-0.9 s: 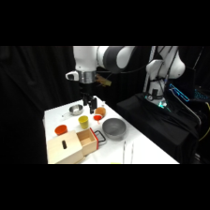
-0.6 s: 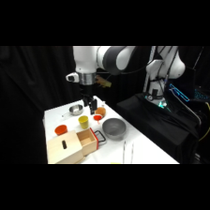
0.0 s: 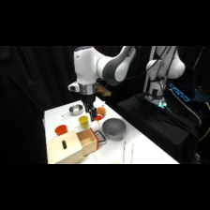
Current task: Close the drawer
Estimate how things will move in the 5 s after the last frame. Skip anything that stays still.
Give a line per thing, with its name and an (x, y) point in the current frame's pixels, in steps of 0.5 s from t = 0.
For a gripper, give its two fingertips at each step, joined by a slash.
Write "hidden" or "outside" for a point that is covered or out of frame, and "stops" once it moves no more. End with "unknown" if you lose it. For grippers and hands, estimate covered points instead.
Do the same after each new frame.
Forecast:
red-fronted wooden drawer: (86, 142) (86, 142) (86, 142) (86, 142) (86, 142) (86, 142) (86, 142) (85, 142) (84, 143) (82, 143) (77, 145)
gripper: (87, 112)/(93, 121) (90, 116)/(95, 125) (94, 118)/(99, 127) (96, 120)/(101, 129) (96, 122)/(101, 131) (95, 125)/(99, 134) (95, 126)/(99, 136) (94, 128)/(98, 137) (92, 128)/(96, 137) (89, 127)/(93, 137) (83, 128)/(87, 138)

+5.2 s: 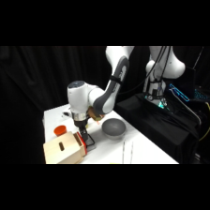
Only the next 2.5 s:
red-fronted wooden drawer: (75, 147) (72, 148) (70, 149) stops
gripper: (81, 130)/(85, 141) (78, 133)/(82, 144) (76, 133)/(80, 144) (76, 132)/(80, 143) (77, 120)/(81, 131) (77, 108)/(82, 117)

